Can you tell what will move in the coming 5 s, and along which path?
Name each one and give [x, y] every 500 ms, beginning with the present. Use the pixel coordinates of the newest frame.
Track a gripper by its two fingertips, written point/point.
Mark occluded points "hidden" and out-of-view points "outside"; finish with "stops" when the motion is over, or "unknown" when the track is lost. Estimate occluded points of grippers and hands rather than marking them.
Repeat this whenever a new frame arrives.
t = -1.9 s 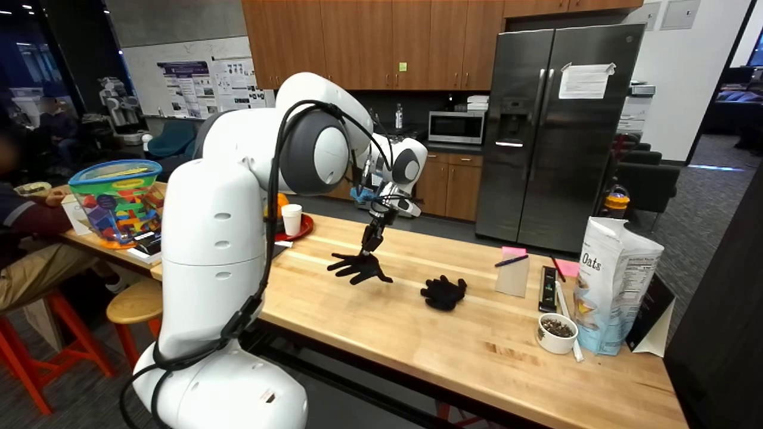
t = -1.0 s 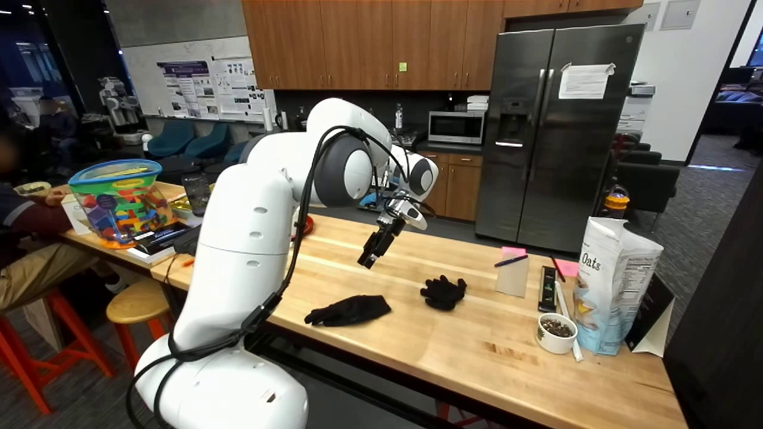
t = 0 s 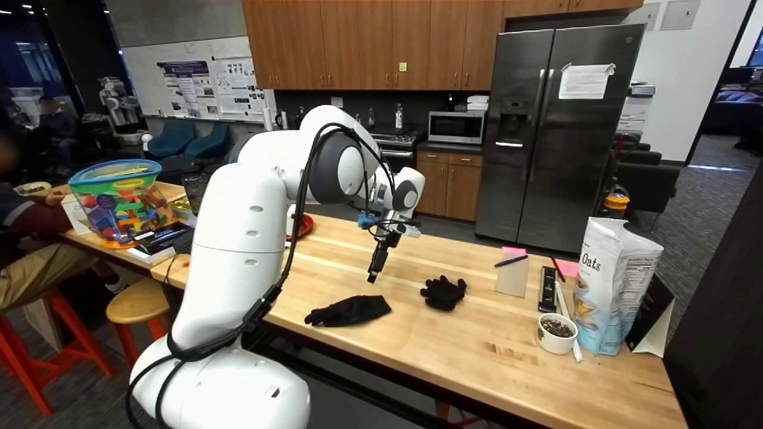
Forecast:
gripper: [371, 282]/[371, 274] [358, 289]/[359, 278] [354, 289]/[356, 277] [348, 300]/[351, 285] [344, 307]/[348, 292] [350, 314]/[355, 301] [366, 306]/[368, 302] [366, 307]/[370, 297] [359, 313]/[366, 297] [354, 315]/[361, 298] [354, 322]/[357, 315]

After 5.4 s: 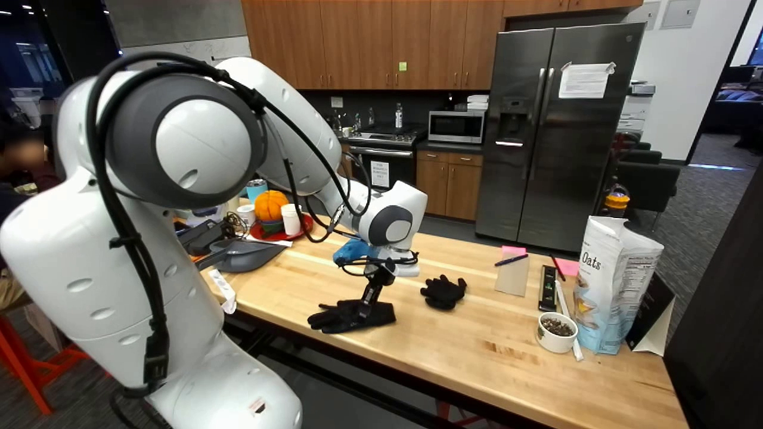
gripper: [361, 324]/[361, 324] [367, 324]/[367, 324] [376, 319]/[376, 318] [379, 319]/[379, 319] [383, 314]/[383, 314] [390, 303]/[390, 303] [380, 300]/[381, 300] [371, 300]/[371, 300] [367, 304]/[367, 304] stops

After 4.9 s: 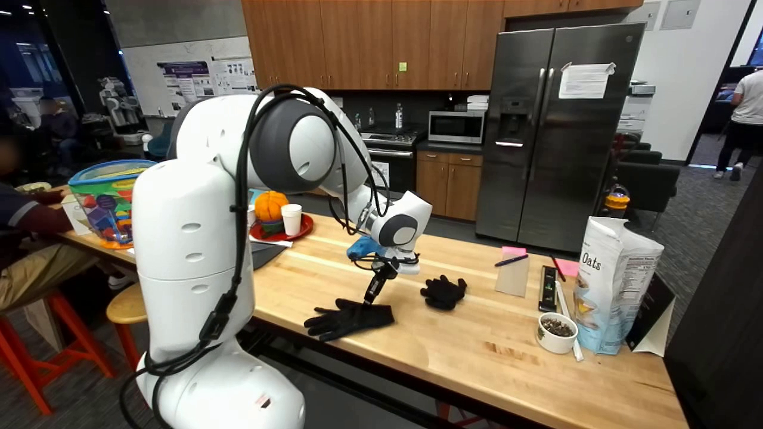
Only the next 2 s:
gripper: [365, 309]/[365, 309] [379, 306]/[379, 305] [387, 303]/[387, 303] [388, 302]/[388, 302] [396, 289]/[396, 289]

